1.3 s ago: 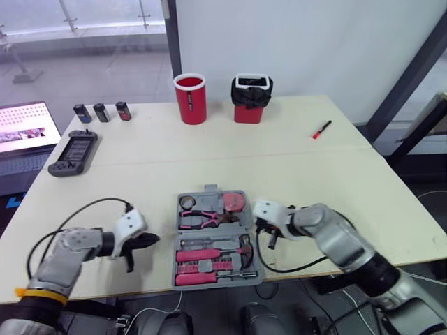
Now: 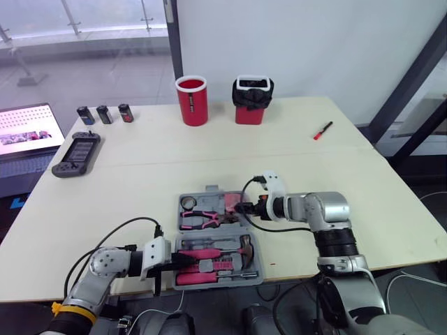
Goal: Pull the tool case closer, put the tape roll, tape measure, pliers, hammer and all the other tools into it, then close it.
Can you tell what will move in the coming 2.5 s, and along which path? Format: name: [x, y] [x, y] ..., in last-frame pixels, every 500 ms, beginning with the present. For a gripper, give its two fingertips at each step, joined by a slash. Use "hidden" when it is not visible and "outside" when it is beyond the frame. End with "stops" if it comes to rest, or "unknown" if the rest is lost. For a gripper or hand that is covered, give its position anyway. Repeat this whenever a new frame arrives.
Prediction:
black tape roll: [188, 203] [184, 202] [180, 199] [177, 198] stops
left gripper: [196, 259]/[196, 261] [196, 260]/[195, 262] [196, 260]/[195, 262] [190, 259]/[190, 261] [165, 250]/[164, 253] [149, 245]/[149, 248]
right gripper: [235, 207]/[238, 214] [225, 199]/[231, 208] [224, 194]/[228, 199] [225, 198]/[228, 196] [227, 201]/[230, 198] [228, 202]/[230, 199]

